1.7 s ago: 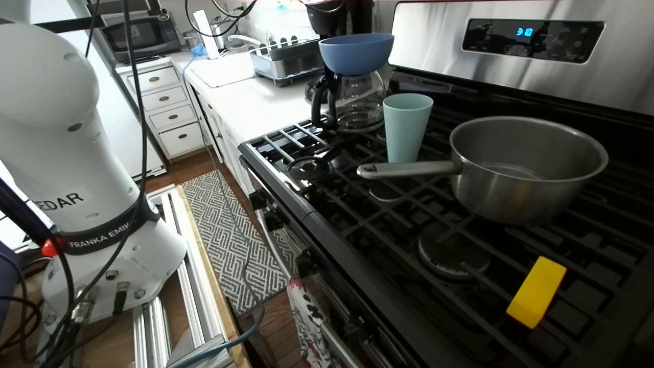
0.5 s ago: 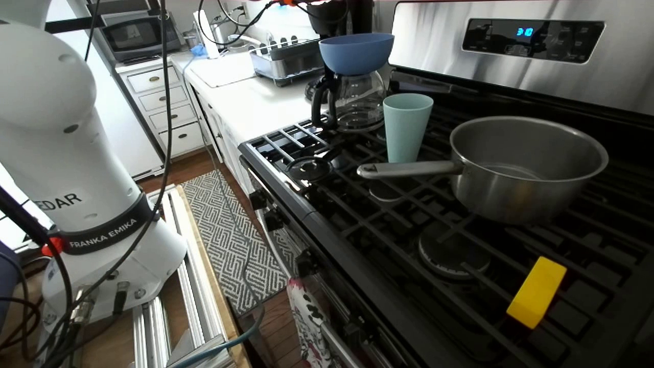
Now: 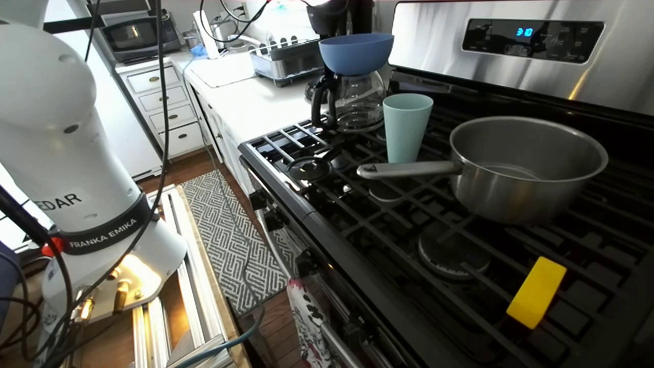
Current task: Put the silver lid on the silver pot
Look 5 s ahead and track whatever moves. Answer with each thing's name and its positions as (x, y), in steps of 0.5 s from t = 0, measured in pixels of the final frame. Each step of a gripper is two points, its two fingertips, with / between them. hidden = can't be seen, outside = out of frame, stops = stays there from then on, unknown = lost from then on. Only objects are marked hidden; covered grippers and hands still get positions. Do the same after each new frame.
silver lid: hidden hidden hidden hidden hidden hidden hidden hidden (457, 40) (468, 68) (476, 92)
gripper: outside outside outside outside outside outside outside outside (473, 9)/(474, 9) (490, 52)/(491, 51) (493, 69)/(494, 68)

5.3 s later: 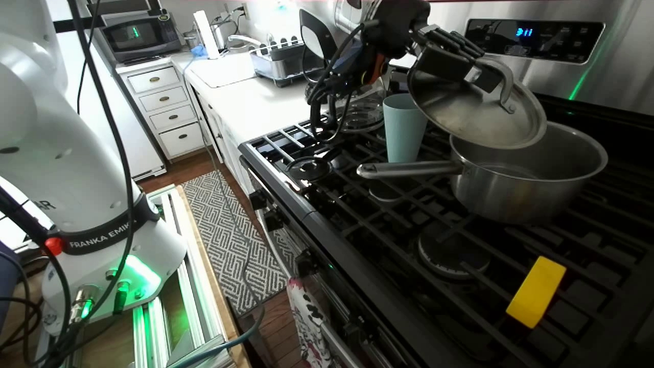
silver lid: (477, 102) (491, 110) (507, 118) (520, 126) (526, 130) (534, 129) (533, 134) (525, 144) stops
mint green cup: (407, 129) (407, 129) (407, 129) (407, 129) (407, 129) (407, 130) (411, 132) (421, 134) stops
blue bowl: (358, 55) (358, 56) (362, 56) (364, 53) (366, 52) (367, 52) (368, 51) (370, 51) (380, 54) (394, 68) (400, 88)
gripper: (496, 83)/(497, 82) (510, 91)/(511, 89) (528, 97)/(529, 96) (543, 107)/(544, 105) (547, 114)/(547, 113) (556, 111)/(556, 109) (556, 113)/(556, 109) (554, 109)/(553, 97) (549, 37)/(549, 31) (524, 26)/(528, 21) (523, 31)/(529, 23)

